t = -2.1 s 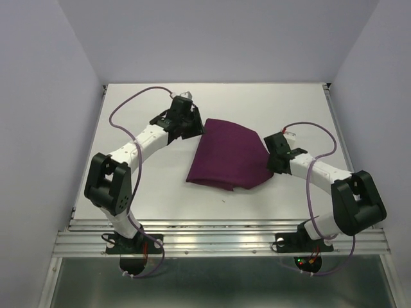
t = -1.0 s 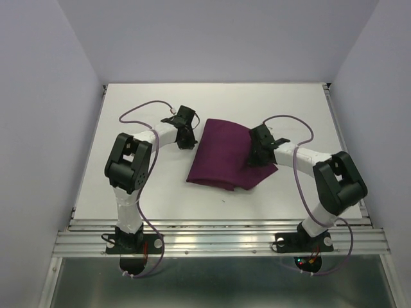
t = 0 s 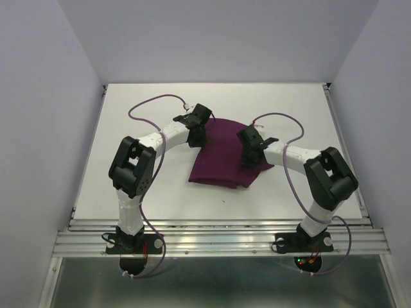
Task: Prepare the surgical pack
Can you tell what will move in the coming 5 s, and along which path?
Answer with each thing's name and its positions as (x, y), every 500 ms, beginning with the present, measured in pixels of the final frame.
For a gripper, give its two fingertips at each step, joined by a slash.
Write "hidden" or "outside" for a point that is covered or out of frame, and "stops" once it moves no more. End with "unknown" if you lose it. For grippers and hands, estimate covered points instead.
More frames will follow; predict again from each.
purple surgical cloth: (227, 155) (228, 154) (228, 153) (228, 151) (229, 151) (229, 151) (229, 151) (229, 151) (228, 150) (225, 146) (223, 146)
left gripper: (198, 146)/(205, 145) (201, 139)/(207, 138) (203, 132)/(209, 131) (206, 126)/(211, 125) (214, 126)/(222, 125) (223, 127)/(233, 126) (245, 152)/(254, 153) (245, 157)/(251, 157) (247, 156)/(252, 156) (235, 148)/(239, 148) (236, 149)/(240, 149)
right gripper: (242, 166)/(247, 167) (244, 157)/(248, 159) (245, 148)/(250, 150) (246, 143)/(251, 144) (262, 149)/(268, 151) (278, 155)/(286, 158) (280, 153)/(287, 158) (280, 156)/(287, 160) (276, 161)/(282, 165) (264, 152)/(267, 156) (243, 166)/(247, 171)

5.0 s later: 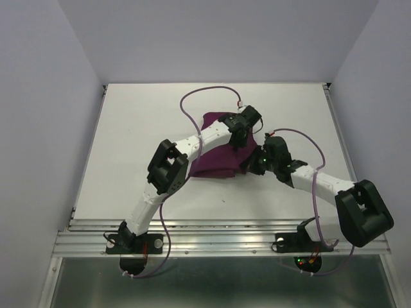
purple surgical cloth: (223, 146) (223, 146) (222, 145) (220, 145) (217, 144) (215, 143) (214, 143) (211, 142) stops
left gripper: (236, 149)/(240, 149) (236, 149)/(240, 149) (233, 146)/(237, 146) (228, 143)/(232, 143) (224, 141)/(228, 141) (221, 140)/(225, 140) (219, 140)/(223, 140) (219, 141)/(223, 141) (219, 141)/(223, 141) (219, 141)/(223, 141) (223, 142)/(227, 142)
right gripper: (243, 166)/(247, 171) (243, 169)/(247, 173) (244, 150)/(248, 155) (242, 146)/(247, 150) (239, 146)/(243, 151) (235, 147)/(240, 151) (234, 146)/(238, 150) (229, 142)/(232, 147) stops

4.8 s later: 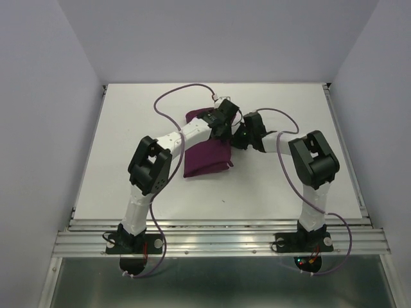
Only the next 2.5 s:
left gripper: (222, 141)/(226, 141) (223, 143)/(227, 143) (225, 145)/(228, 145) (225, 145)/(229, 145) (230, 144)/(240, 144) (237, 142)/(254, 142)
right gripper: (229, 141)/(232, 146) (230, 150)/(232, 154) (230, 158)/(232, 163) (232, 166)/(235, 170) (244, 167)/(249, 171) (258, 164)/(266, 171)

